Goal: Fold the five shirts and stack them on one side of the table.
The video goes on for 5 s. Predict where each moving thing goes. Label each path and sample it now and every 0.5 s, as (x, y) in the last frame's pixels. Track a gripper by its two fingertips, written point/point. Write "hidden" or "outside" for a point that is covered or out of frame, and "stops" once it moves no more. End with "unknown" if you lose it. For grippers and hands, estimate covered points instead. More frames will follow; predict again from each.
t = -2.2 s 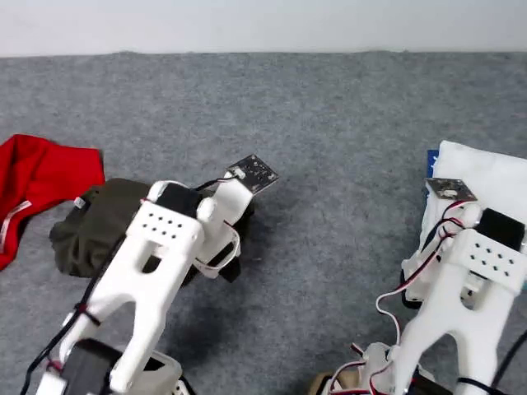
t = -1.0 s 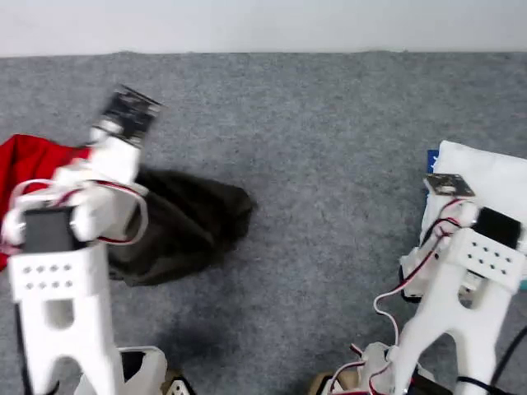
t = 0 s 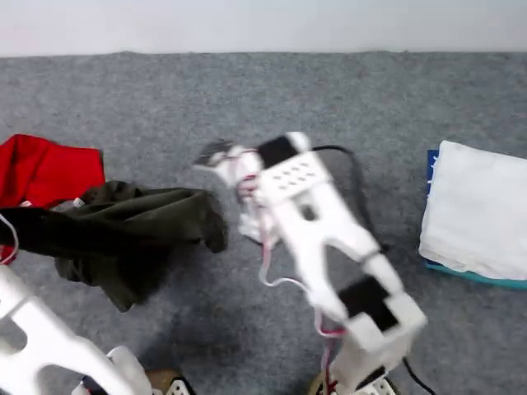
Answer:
dark olive green t-shirt: (107, 234) (98, 245) (91, 252) (88, 256) (87, 258) (89, 255) (91, 246) (100, 232) (109, 217) (117, 240) (117, 243)
left gripper: (0, 229)/(0, 230) outside outside outside outside outside outside outside (29, 160)/(21, 160) (12, 235)/(5, 235) (21, 257)/(15, 257)
right gripper: (257, 239)/(272, 222) (213, 227)/(227, 207) (181, 230)/(196, 208) (170, 253)/(182, 235) (167, 264)/(176, 251) (181, 243)/(186, 237) (214, 184)/(221, 178) (258, 169)/(267, 158) (301, 153)/(314, 137) (251, 169)/(268, 146) (191, 224)/(206, 199)

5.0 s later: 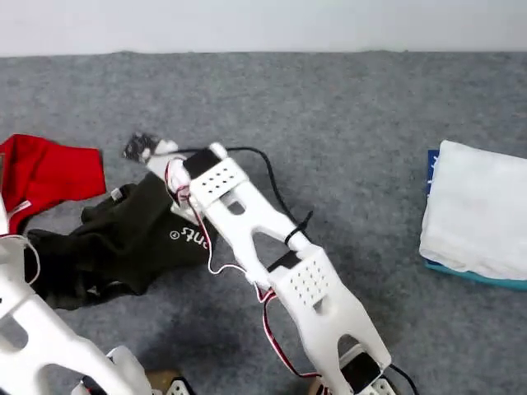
dark olive green t-shirt: (117, 243) (122, 248) (123, 248) (124, 248) (128, 248) (132, 249) (131, 249) (130, 250) (132, 247) (135, 242) (136, 241)
left gripper: (21, 257)/(15, 257) (21, 257)/(15, 257) (21, 257)/(15, 257) (21, 257)/(15, 257) (23, 256)/(16, 256) (26, 255)/(19, 255) (30, 254)/(23, 254) (34, 254)/(27, 254) stops
right gripper: (191, 224)/(206, 199) (222, 235)/(228, 228) (220, 222)/(229, 210) (217, 218)/(230, 201) (230, 232)/(239, 220) (243, 237)/(248, 230) (225, 238)/(230, 225) (206, 239)/(211, 221) (210, 227)/(215, 213) (220, 213)/(224, 204) (224, 213)/(228, 204)

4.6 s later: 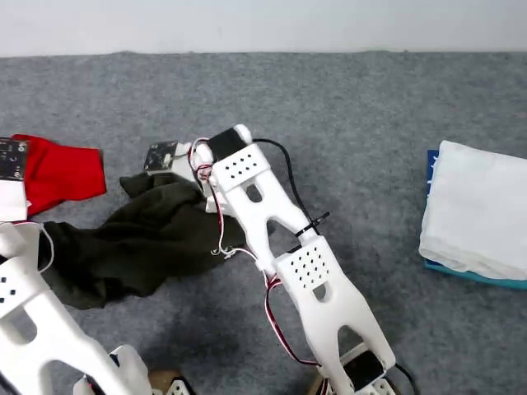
dark olive green t-shirt: (136, 241) (136, 241) (144, 231) (150, 235) (154, 236) (157, 234) (160, 230) (145, 206) (163, 149) (189, 142) (210, 197)
left gripper: (35, 253)/(28, 253) (35, 253)/(28, 253) (35, 253)/(28, 253) (32, 249)/(26, 249) (31, 247)/(25, 247) (32, 247)/(25, 247) (33, 248)/(26, 248) (14, 181)/(8, 181) (2, 86)/(1, 86) outside outside
right gripper: (222, 210)/(226, 202) (224, 214)/(228, 204) (249, 176)/(253, 169) (268, 210)/(272, 202) (273, 218)/(279, 206) (272, 200)/(278, 188) (272, 176)/(277, 168) (295, 123)/(301, 117) (370, 81)/(379, 75) (456, 75)/(468, 70) (489, 117)/(502, 112)

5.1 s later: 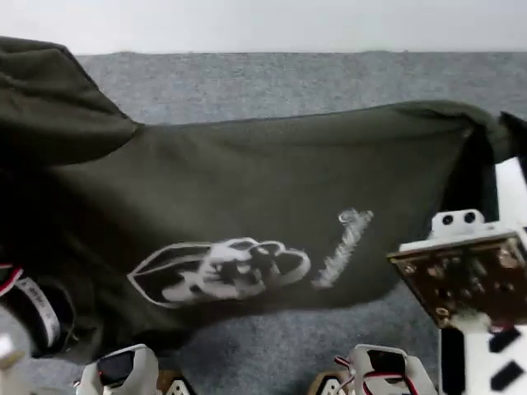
dark olive green t-shirt: (214, 210) (226, 200) (229, 189) (232, 179) (235, 189) (233, 219) (231, 243) (230, 250) (228, 244) (230, 217) (231, 241)
left gripper: outside (25, 29)/(13, 25) (55, 19)/(45, 16) (86, 10)/(78, 8) (120, 23)/(112, 21) (125, 84)/(117, 80) (107, 161)/(101, 157) (108, 206)/(102, 202) (100, 174)/(93, 170) (96, 90)/(88, 86) (117, 168)/(111, 164)
right gripper: (492, 128)/(506, 122) (432, 119)/(441, 114) (408, 101)/(416, 95) (384, 82)/(392, 77) (377, 105)/(385, 100) (368, 165)/(375, 160) (368, 203)/(375, 198) (365, 232)/(372, 227) (369, 211)/(376, 206) (383, 140)/(391, 135) (361, 196)/(368, 191)

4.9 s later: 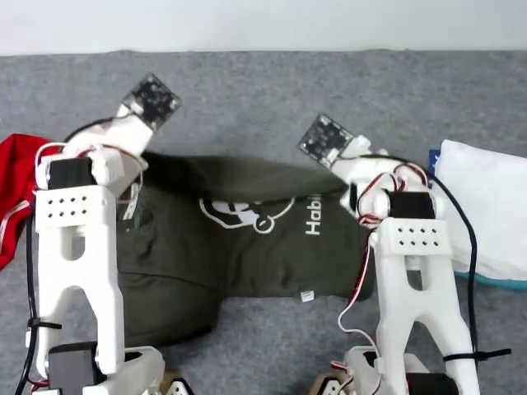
left gripper: (115, 155)/(109, 151) (126, 220)/(121, 216) (119, 242)/(114, 237) (107, 252)/(103, 248) (95, 263)/(91, 259) (93, 265)/(83, 258) (90, 267)/(74, 256) (86, 263)/(66, 252) (43, 273)/(18, 272) (30, 292)/(6, 292) (27, 298)/(4, 298)
right gripper: (362, 188)/(369, 183) (358, 232)/(364, 227) (357, 247)/(364, 242) (358, 256)/(365, 250) (359, 265)/(366, 258) (360, 251)/(374, 243) (360, 237)/(382, 228) (349, 224)/(377, 214) (280, 255)/(303, 240) (198, 288)/(214, 266) (168, 311)/(180, 288)

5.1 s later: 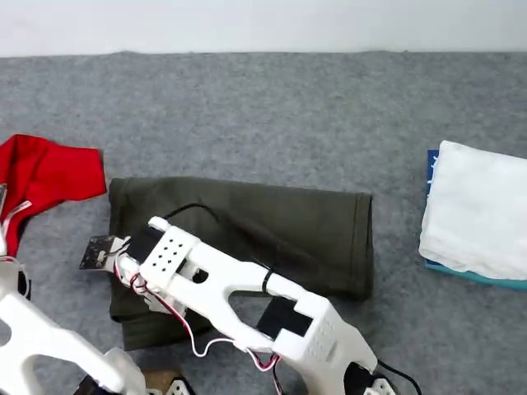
dark olive green t-shirt: (227, 250) (228, 251) (231, 253) (231, 253) (232, 254) (232, 255) (233, 256) (237, 249) (241, 242) (244, 236) (244, 236)
left gripper: (27, 298)/(4, 298) (27, 298)/(4, 298) (27, 298)/(4, 298) (27, 298)/(4, 298) (27, 298)/(4, 298) (27, 298)/(4, 298) (27, 298)/(4, 298) (31, 300)/(7, 299) (34, 303)/(11, 300) (37, 304)/(14, 301) (40, 301)/(16, 297)
right gripper: (165, 315)/(176, 292) (171, 313)/(178, 296) (186, 315)/(189, 307) (175, 329)/(181, 309) (170, 332)/(176, 316) (166, 335)/(170, 323) (161, 337)/(165, 329) (167, 296)/(171, 288) (172, 254)/(177, 247) (175, 220)/(182, 212) (169, 217)/(181, 203)

